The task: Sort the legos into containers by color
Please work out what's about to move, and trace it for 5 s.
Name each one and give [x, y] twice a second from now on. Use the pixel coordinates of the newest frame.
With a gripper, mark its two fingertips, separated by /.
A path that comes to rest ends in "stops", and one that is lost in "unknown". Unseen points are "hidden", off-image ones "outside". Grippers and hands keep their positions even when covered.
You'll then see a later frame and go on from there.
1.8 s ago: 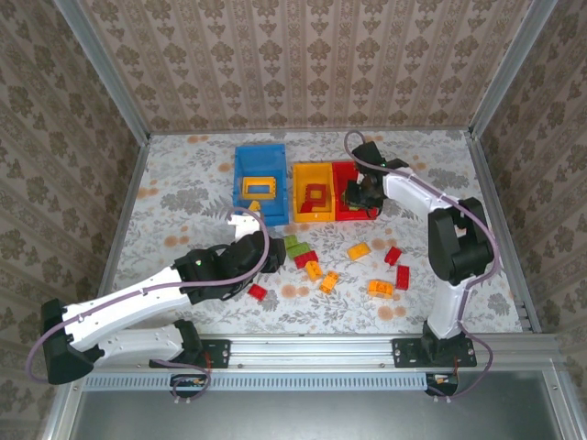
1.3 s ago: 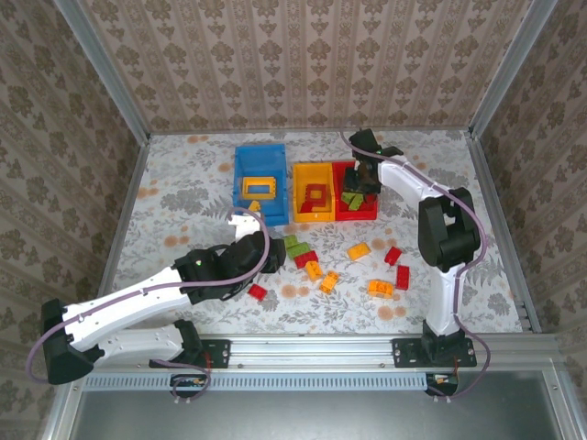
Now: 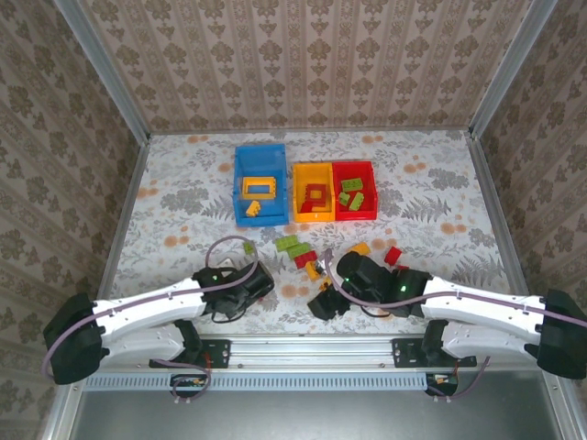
small red brick: [258, 292] hidden hidden hidden hidden hidden hidden hidden [316, 201] hidden hidden
robot's left gripper: [236, 301]/[258, 286] [249, 297]/[263, 284] [260, 279]/[268, 274] [307, 201]/[316, 199] [315, 206]/[324, 206] [310, 206]/[326, 206] [330, 204]/[350, 207] [349, 223]/[368, 231] [338, 221]/[359, 228] [288, 215]/[311, 217] [272, 237]/[293, 239]
robot's right gripper: [310, 302]/[325, 285] [306, 302]/[322, 286] [314, 276]/[332, 265] [343, 205]/[360, 207] [344, 206]/[360, 209] [356, 230]/[373, 234] [383, 239]/[402, 247] [387, 249]/[405, 257] [386, 246]/[393, 249] [329, 207]/[337, 207] [306, 196]/[314, 197]

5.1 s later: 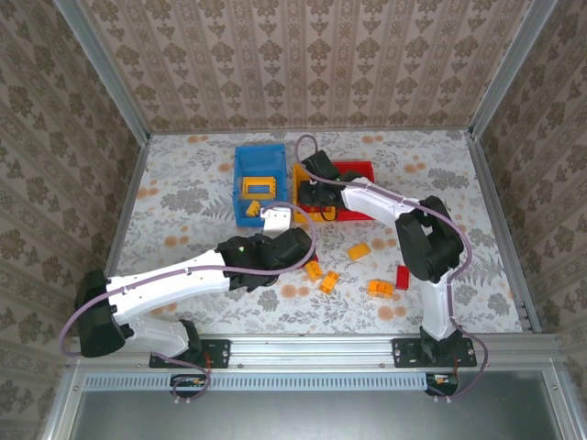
small orange brick: [328, 281] [328, 281] hidden hidden hidden hidden hidden [267, 206] stops
small orange brick: [314, 270] hidden hidden hidden hidden [349, 258] hidden hidden hidden hidden [349, 258]
robot's left gripper: [272, 239]/[293, 240] [288, 236]/[312, 242] [304, 245]/[330, 255] [311, 276]/[334, 286] [319, 282]/[334, 289] [315, 270]/[324, 274] [254, 209]/[263, 208] [258, 202]/[268, 202] [255, 201]/[272, 200] [214, 220]/[233, 213] [186, 250]/[205, 239]
robot's right gripper: [304, 196]/[312, 196] [298, 183]/[311, 185] [315, 187]/[335, 188] [360, 247]/[382, 249] [365, 251]/[385, 254] [365, 252]/[382, 254] [324, 245]/[339, 242] [309, 250]/[324, 245] [301, 254]/[322, 245] [251, 262]/[269, 245] [240, 253]/[260, 244]

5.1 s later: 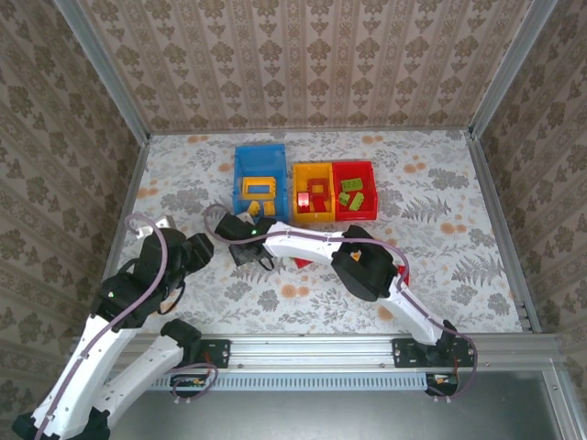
robot's left gripper: [185, 251]/[204, 240] [187, 254]/[206, 244] [238, 233]/[258, 227] [316, 232]/[338, 236] [327, 232]/[349, 238] [324, 231]/[350, 240] [327, 252]/[354, 267] [331, 254]/[357, 262] [337, 256]/[352, 260] [278, 213]/[294, 212] [253, 197]/[268, 195]
robot's right gripper: [242, 254]/[260, 246] [247, 251]/[255, 247] [303, 210]/[314, 209] [356, 190]/[365, 192] [349, 189]/[358, 191] [345, 184]/[362, 187] [375, 199]/[400, 203] [395, 230]/[419, 235] [398, 235]/[422, 239] [345, 251]/[363, 246] [295, 242]/[312, 235]

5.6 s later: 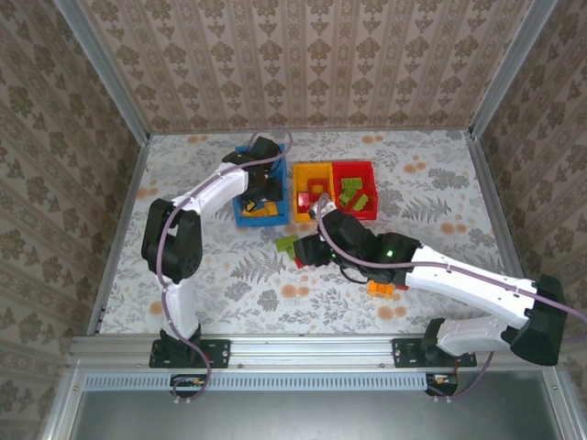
long red brick: [403, 277] [403, 277] [403, 277] [399, 275] [367, 246] [335, 217] [317, 200] stops
robot's left gripper: [253, 199]/[273, 197] [291, 206]/[314, 208] [339, 247]/[362, 254] [338, 246]/[361, 253] [301, 217]/[325, 220] [278, 209]/[303, 209] [274, 222]/[299, 222] [273, 242]/[297, 244] [356, 276]/[379, 294] [371, 273]/[378, 303] [378, 279]/[378, 303]
robot's right gripper: [298, 244]/[316, 237] [388, 262]/[410, 266] [397, 274]/[416, 282] [394, 272]/[404, 276] [349, 209]/[359, 210] [309, 181]/[318, 182] [305, 186]/[323, 185] [335, 196]/[354, 195] [408, 238]/[432, 246] [426, 239]/[454, 250] [425, 241]/[452, 252]

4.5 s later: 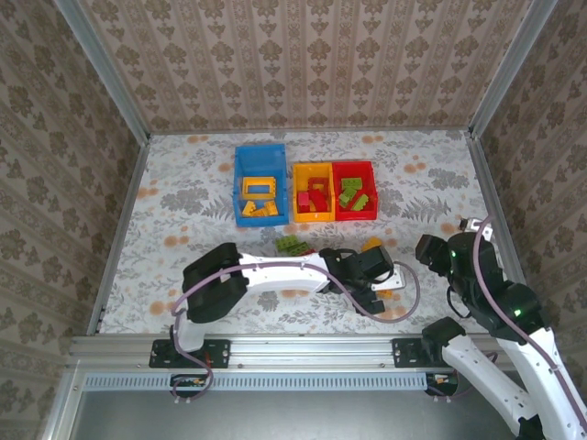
large orange brick: [381, 289] hidden hidden hidden hidden [272, 200] stops
robot's left gripper: [371, 273]/[377, 304] [378, 279]/[378, 303] [372, 287]/[373, 297] [281, 208]/[291, 212] [257, 193]/[266, 192] [263, 198]/[277, 194] [253, 186]/[271, 180] [237, 213]/[258, 208] [223, 232]/[245, 227] [223, 233]/[244, 228] [217, 236]/[238, 231]
robot's right gripper: [426, 240]/[454, 250] [425, 241]/[452, 252] [421, 243]/[446, 250] [362, 245]/[381, 242] [294, 245]/[313, 236] [290, 240]/[310, 230] [299, 243]/[323, 232] [279, 257]/[299, 235] [281, 252]/[300, 231] [276, 254]/[290, 237] [275, 258]/[282, 250]

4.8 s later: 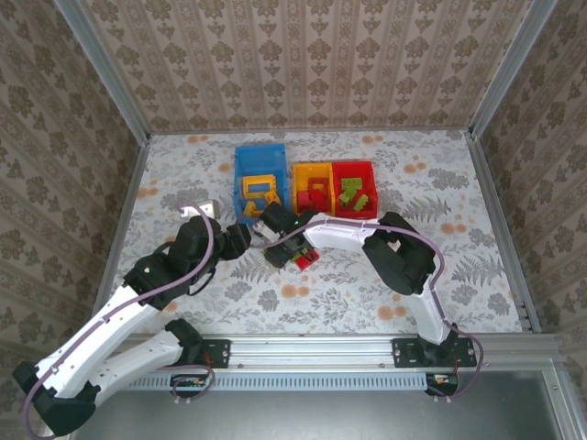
robot's left gripper: [223, 234]/[243, 229] [195, 254]/[216, 246] [222, 242]/[244, 237] [299, 221]/[322, 224] [306, 229]/[330, 236] [346, 239]/[370, 253] [358, 235]/[382, 255] [362, 245]/[373, 253] [339, 238]/[348, 243] [261, 204]/[272, 204] [254, 204]/[264, 204]
robot's right gripper: [275, 258]/[285, 245] [277, 258]/[283, 251] [331, 194]/[341, 191] [350, 183]/[359, 184] [345, 184]/[361, 185] [384, 178]/[405, 181] [434, 198]/[459, 209] [434, 202]/[457, 213] [410, 208]/[429, 213] [346, 233]/[365, 227] [329, 238]/[348, 230]

